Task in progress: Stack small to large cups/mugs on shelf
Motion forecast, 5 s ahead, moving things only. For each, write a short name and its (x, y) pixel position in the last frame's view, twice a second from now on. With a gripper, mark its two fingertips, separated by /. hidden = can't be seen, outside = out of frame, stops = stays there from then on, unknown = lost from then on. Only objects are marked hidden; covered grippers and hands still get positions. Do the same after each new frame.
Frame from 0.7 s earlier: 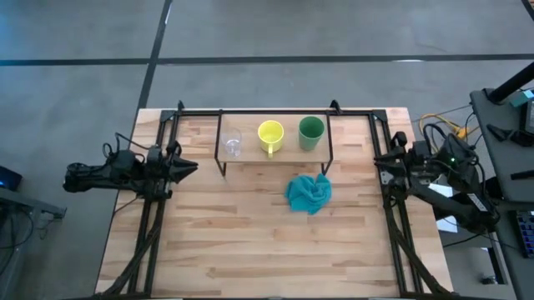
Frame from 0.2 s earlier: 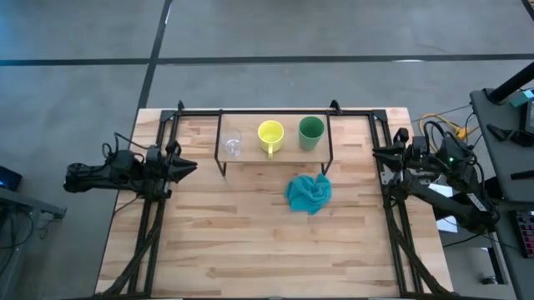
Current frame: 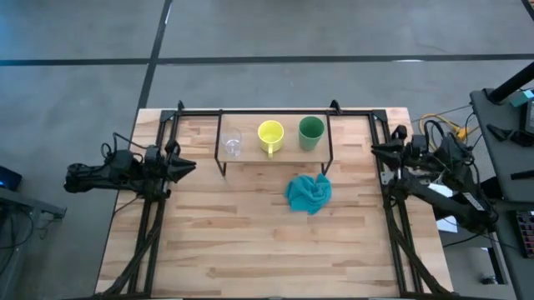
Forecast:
robot's left gripper: (199, 166)/(199, 168) (198, 165)/(197, 167) (199, 167)/(199, 169) (204, 167)/(204, 169) (207, 169)/(207, 171) (209, 172)/(209, 174) stops
robot's right gripper: (371, 150)/(371, 147) (353, 150)/(353, 146) (346, 153)/(346, 150) stops

